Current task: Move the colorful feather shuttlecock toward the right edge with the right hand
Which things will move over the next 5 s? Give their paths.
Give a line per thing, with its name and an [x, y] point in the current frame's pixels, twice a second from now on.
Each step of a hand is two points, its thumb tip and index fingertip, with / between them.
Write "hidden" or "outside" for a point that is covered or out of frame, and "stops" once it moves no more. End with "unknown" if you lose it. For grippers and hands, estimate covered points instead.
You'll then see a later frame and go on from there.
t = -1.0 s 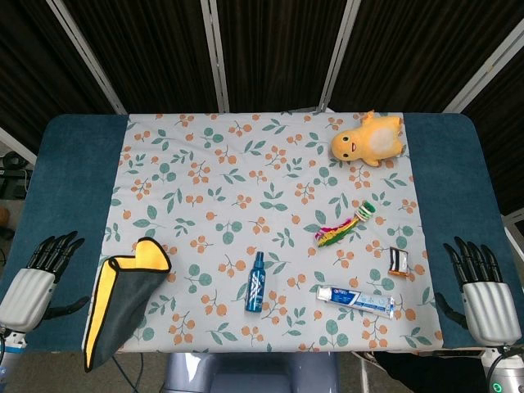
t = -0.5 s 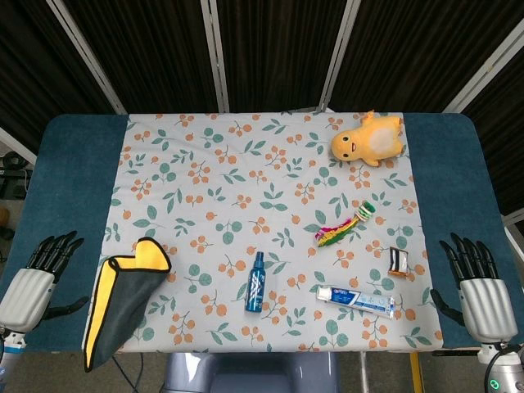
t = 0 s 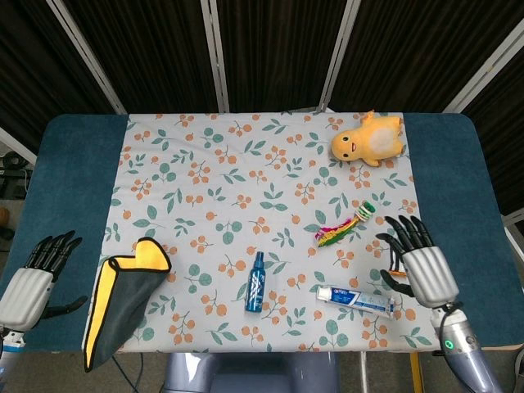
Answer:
colorful feather shuttlecock: [346, 226] [346, 226] [346, 226] [346, 225] [346, 224] [347, 221] [350, 220] [356, 223] [363, 234] [373, 243] [377, 242]
right robot hand: [382, 271]/[377, 236] [334, 252]/[328, 228] [323, 242]/[322, 224] [327, 239]/[328, 230] [327, 238]/[327, 234] [331, 230]/[332, 225] [345, 219]/[347, 213] [364, 218]/[368, 210] [376, 227]/[381, 219] [383, 238]/[387, 230] [385, 242]/[390, 235]

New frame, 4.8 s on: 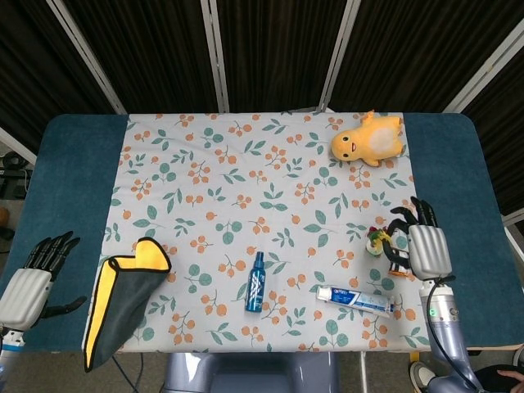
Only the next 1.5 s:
colorful feather shuttlecock: [377, 241] [377, 244] [391, 250] [394, 254]
right robot hand: [385, 241]/[389, 234] [386, 243]/[391, 236] [402, 245]/[403, 220] [429, 259]/[443, 214]

